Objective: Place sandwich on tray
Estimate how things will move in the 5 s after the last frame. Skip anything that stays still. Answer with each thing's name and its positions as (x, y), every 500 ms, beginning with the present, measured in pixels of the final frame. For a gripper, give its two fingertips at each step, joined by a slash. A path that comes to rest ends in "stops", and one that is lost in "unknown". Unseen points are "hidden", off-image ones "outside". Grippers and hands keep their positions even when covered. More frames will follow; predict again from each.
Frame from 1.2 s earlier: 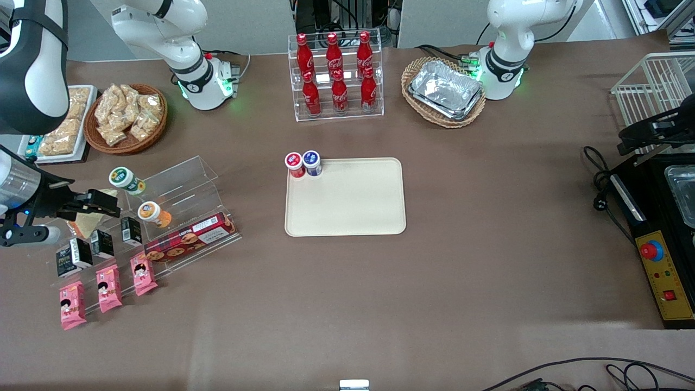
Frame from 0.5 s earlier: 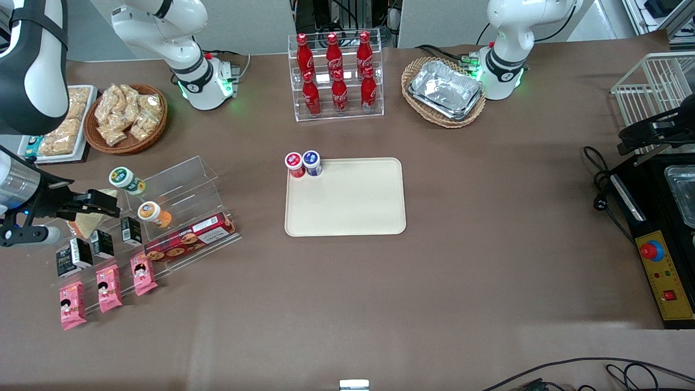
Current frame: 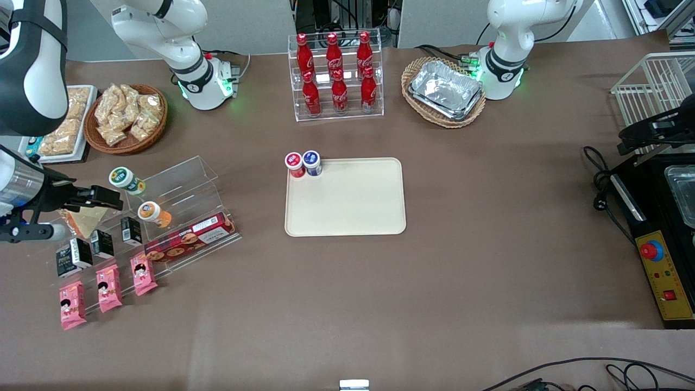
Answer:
wrapped triangular sandwich: (87, 211) (87, 211) (87, 211) (87, 211) (87, 211) (87, 211) (88, 211) (84, 214) (111, 214) (147, 213) (185, 212)
gripper: (83, 208)/(122, 207) (60, 194)/(94, 205) (32, 181)/(60, 196) (47, 191)/(69, 208) (57, 199)/(78, 216) (67, 205)/(88, 221) (75, 211)/(90, 222) (74, 216)/(85, 223) (45, 207)/(58, 213) (82, 211)/(100, 212) (177, 203)/(195, 198)

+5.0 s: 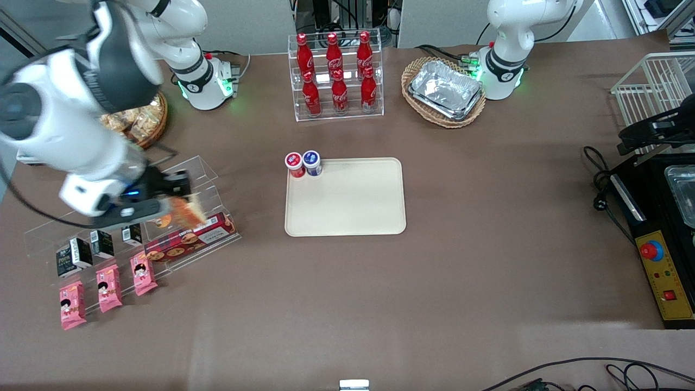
wrapped triangular sandwich: (179, 213) (253, 202) (315, 195) (325, 207) (340, 206) (340, 211) (336, 215) stops
gripper: (170, 204)/(188, 200) (254, 179)/(270, 169) (305, 192)/(315, 179) (327, 210)/(332, 196) (347, 209)/(350, 195) (343, 216)/(346, 202) (340, 225)/(345, 204) (307, 242)/(323, 214) (243, 226)/(274, 204) (177, 216)/(216, 202) (81, 205)/(124, 199)

